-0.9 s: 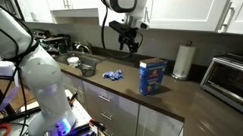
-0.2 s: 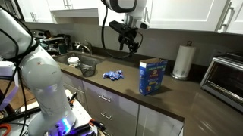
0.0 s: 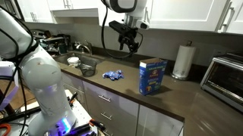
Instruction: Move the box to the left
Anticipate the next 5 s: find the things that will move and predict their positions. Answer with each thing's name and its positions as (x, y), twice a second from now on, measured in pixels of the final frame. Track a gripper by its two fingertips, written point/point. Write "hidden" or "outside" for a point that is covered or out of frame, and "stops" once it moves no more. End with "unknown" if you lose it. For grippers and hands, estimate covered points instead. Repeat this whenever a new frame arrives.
blue cardboard box: (152, 76) (152, 76) (152, 76) (152, 76) (152, 76) (152, 76) (152, 77) (152, 77) (147, 77) (142, 76) (136, 75)
gripper: (130, 57)/(121, 51) (129, 57)/(120, 50) (134, 53)/(125, 48) (143, 54)/(133, 50) (147, 61)/(137, 57) (148, 63)/(137, 60) (149, 68)/(139, 64) (146, 70)/(140, 67) (141, 69)/(141, 69) (136, 69)/(136, 69) (129, 69)/(129, 69)

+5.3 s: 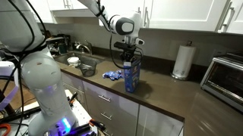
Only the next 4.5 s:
blue cardboard box: (132, 74) (130, 73) (128, 72) (127, 71) (130, 71) stops
gripper: (126, 68)/(126, 68) (125, 67)/(124, 67) (124, 66)/(124, 66) (124, 66)/(123, 65) (126, 65)/(126, 65) (127, 65)/(127, 65) (127, 67)/(127, 66) (129, 67)/(123, 66) (130, 65)/(121, 63) (130, 62)/(120, 61)

